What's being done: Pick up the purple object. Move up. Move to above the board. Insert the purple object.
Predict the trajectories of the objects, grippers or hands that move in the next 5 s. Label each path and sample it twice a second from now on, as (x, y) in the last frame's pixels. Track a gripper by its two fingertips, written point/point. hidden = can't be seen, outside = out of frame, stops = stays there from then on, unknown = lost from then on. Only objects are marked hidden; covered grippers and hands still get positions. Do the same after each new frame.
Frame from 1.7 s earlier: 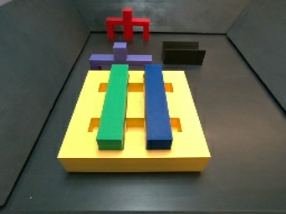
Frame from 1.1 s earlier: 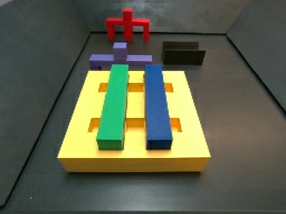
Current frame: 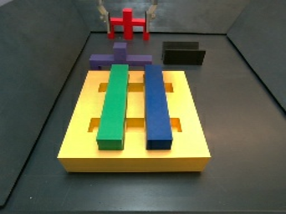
purple three-legged block: (120, 60) (120, 60) (120, 60) (120, 60) (120, 60) (120, 60) (118, 59) (119, 59) (118, 54) (116, 33) (115, 4)
robot gripper: (109, 33)/(147, 32) (105, 43)/(142, 43) (101, 51)/(137, 51) (101, 54)/(135, 54) (99, 55)/(135, 55) (101, 55)/(133, 55) (110, 53)/(126, 53) (110, 53)/(126, 53) (109, 47)/(125, 47) (108, 38)/(125, 38) outside

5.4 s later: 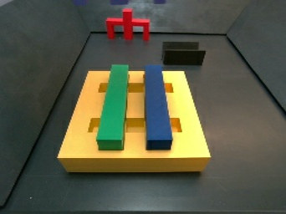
purple three-legged block: (119, 1) (135, 1) (138, 8) (138, 49) (133, 76) (129, 85) (133, 89) (133, 94) (132, 98) (132, 101) (133, 103)
robot gripper: outside outside outside (120, 41)/(153, 40) (116, 63)/(147, 62) (112, 74)/(143, 74) (116, 77)/(147, 78) (117, 83)/(147, 84) (117, 88)/(145, 89) (118, 91)/(146, 92) (119, 94)/(147, 95)

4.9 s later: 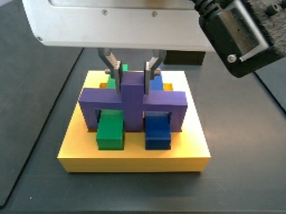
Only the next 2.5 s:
purple three-legged block: (133, 102) (134, 105) (135, 108) (135, 108) stops
robot gripper: (119, 93)/(147, 94) (120, 96)/(148, 97) (121, 100)/(149, 101) (122, 101)/(150, 101) (123, 101)/(150, 101) (124, 102)/(151, 101)

